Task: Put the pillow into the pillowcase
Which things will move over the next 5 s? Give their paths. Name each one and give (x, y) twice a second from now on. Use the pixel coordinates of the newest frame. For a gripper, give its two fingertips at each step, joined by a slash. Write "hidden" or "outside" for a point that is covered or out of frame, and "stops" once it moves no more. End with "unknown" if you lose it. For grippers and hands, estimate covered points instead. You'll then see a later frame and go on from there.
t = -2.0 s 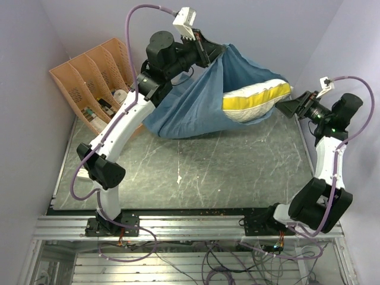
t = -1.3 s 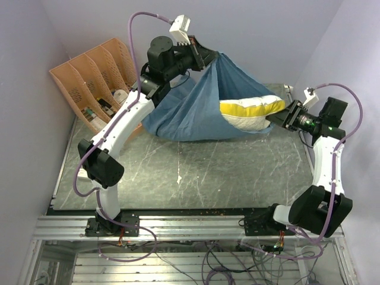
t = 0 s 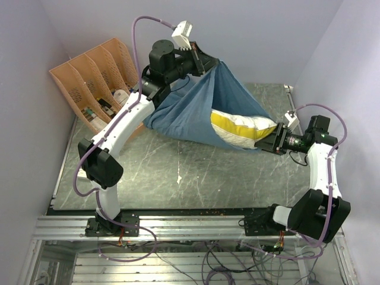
white pillow with yellow stripe: (227, 123) (229, 121) (224, 117) (222, 116) (221, 118) (221, 119) (220, 121) (216, 124) (216, 126) (219, 128) (226, 131)
blue pillowcase: (204, 110) (205, 109) (202, 118) (199, 122) (196, 123) (195, 123) (194, 124) (193, 125) (194, 127) (195, 127) (197, 128)
robot's left gripper: (218, 60)/(218, 60) (220, 59)/(220, 59) (232, 105)/(232, 105) (193, 93)/(212, 99) (206, 106)/(223, 110) (214, 112)/(228, 115) (220, 114)/(232, 117) (208, 117)/(208, 117) (214, 120)/(214, 120) (216, 120)/(216, 120) (202, 114)/(213, 116)
robot's right gripper: (254, 144)/(258, 147) (256, 145)/(256, 145) (256, 93)/(256, 93) (238, 98)/(238, 97) (236, 102)/(237, 101) (236, 105)/(236, 104) (234, 106)/(234, 106) (235, 110)/(242, 106) (235, 115)/(246, 111) (240, 119)/(241, 119) (252, 120)/(253, 120)

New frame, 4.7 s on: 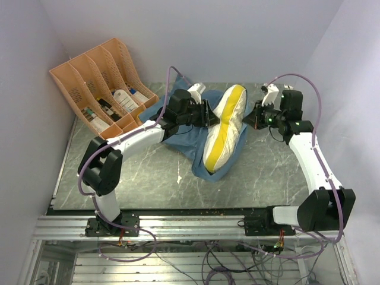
white pillow with yellow stripe: (220, 128) (231, 134) (230, 134) (229, 132) (239, 100) (264, 125) hidden (230, 98) (259, 130) hidden hidden
blue pillowcase: (196, 128) (198, 128) (198, 128) (197, 127) (215, 104) (239, 122) (214, 88) (224, 100) (247, 132) (252, 138) (252, 138)
robot's left gripper: (213, 120)/(219, 121) (197, 115)/(209, 117) (212, 130)/(221, 133) (223, 125)/(223, 125) (193, 9)/(193, 9) (229, 43)/(229, 43) outside outside (248, 65)/(262, 63) (166, 71)/(182, 72) (126, 69)/(148, 75)
robot's right gripper: (244, 119)/(245, 119) (252, 122)/(253, 122) (251, 122)/(252, 122) (251, 119)/(251, 119) (240, 80)/(240, 79) (226, 73)/(226, 72) (265, 56)/(266, 55) (264, 56)/(264, 55) (291, 76)/(314, 76) (268, 89)/(287, 77) (280, 80)/(307, 67)

